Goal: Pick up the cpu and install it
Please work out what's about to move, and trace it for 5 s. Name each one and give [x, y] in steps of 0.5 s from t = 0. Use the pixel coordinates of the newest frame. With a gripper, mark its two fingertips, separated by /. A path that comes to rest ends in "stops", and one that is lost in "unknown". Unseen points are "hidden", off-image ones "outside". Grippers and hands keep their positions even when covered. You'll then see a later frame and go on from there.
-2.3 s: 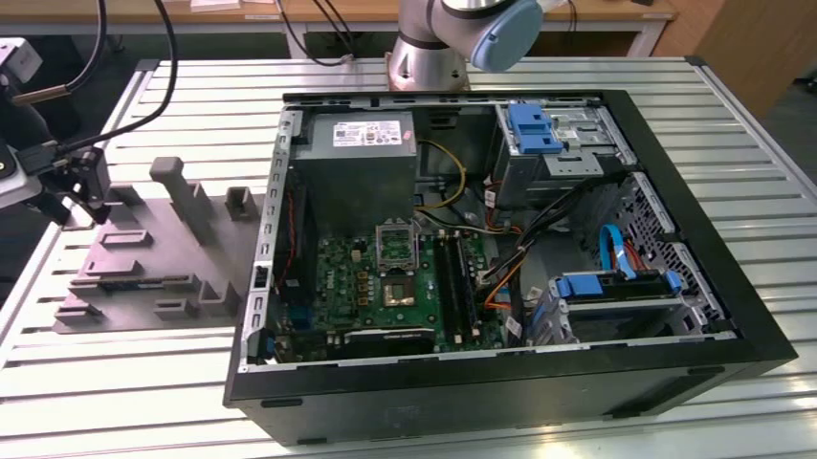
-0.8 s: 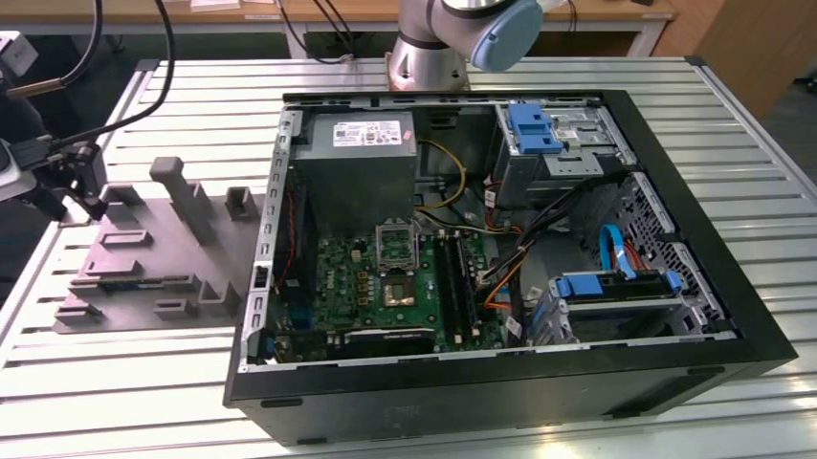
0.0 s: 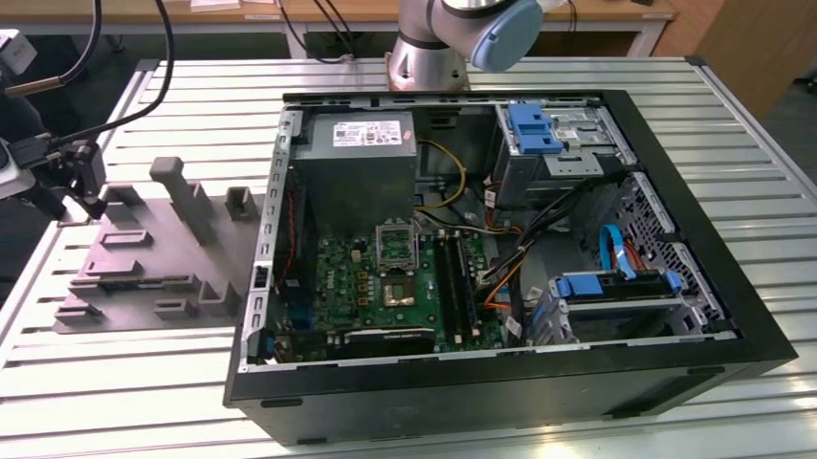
cpu chip: [73, 223] [71, 222] [69, 220] [67, 219] [65, 217] [64, 215] [62, 213] [60, 212] [58, 210] stops
gripper: [106, 220]/[73, 222] [105, 220]/[72, 222] [103, 218]/[70, 220] [101, 216]/[68, 218] [99, 214]/[66, 216] [98, 212]/[64, 214] [96, 210]/[62, 212] [95, 208]/[60, 210] [93, 207]/[58, 209] stops

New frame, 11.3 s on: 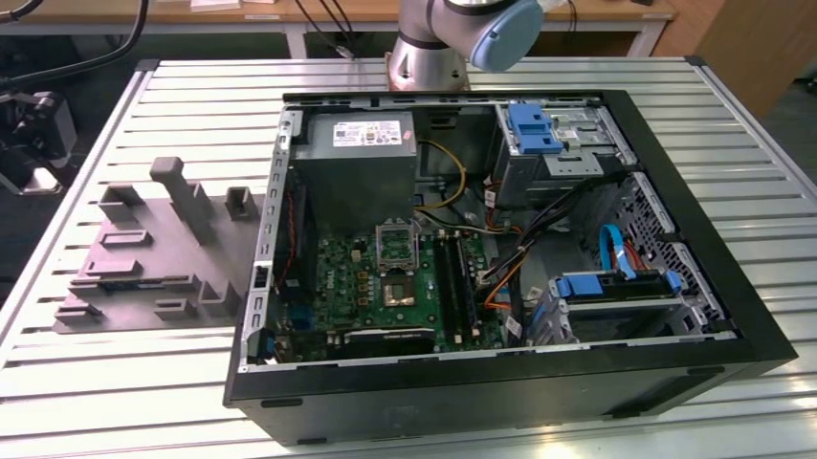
cpu chip: [38, 191] [38, 190] [36, 189] [34, 187] [33, 186] [31, 184] [29, 180] [26, 178] stops
gripper: [77, 188]/[40, 190] [75, 187]/[39, 189] [74, 186]/[38, 188] [73, 185]/[36, 187] [72, 183]/[35, 185] [70, 181]/[33, 183] [68, 178]/[30, 180] [65, 176]/[28, 178] stops

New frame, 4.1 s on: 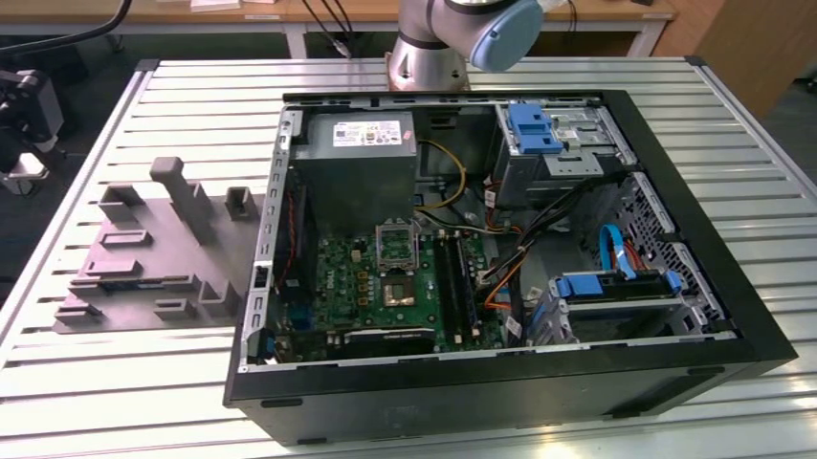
cpu chip: [24, 176] [23, 175] [23, 174] [22, 174] [21, 173] [20, 172] [19, 171] [18, 170] [17, 170] [15, 167] [13, 164]

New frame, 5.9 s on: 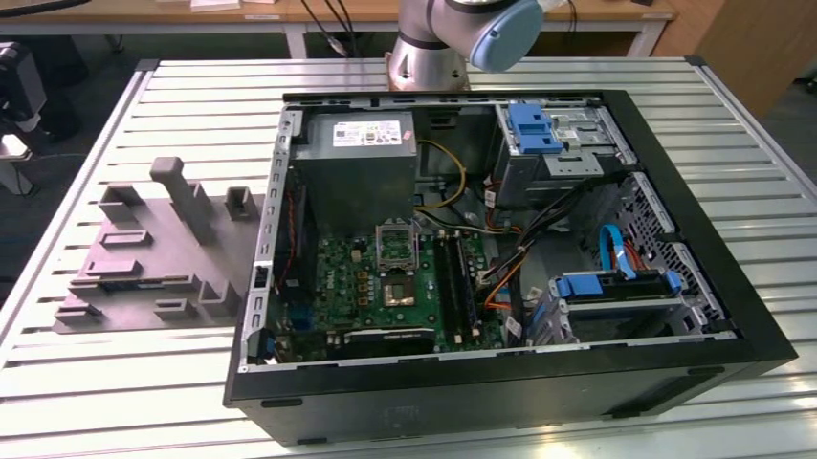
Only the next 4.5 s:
cpu chip: [9, 158] [6, 155] [4, 153] [2, 150] [1, 147] [0, 144] [1, 143] [3, 143] stops
gripper: [48, 156]/[8, 158] [46, 154]/[6, 156] [44, 153]/[4, 155] [40, 149]/outside [36, 145]/outside [35, 143]/outside [35, 142]/outside [44, 142]/[3, 144] stops

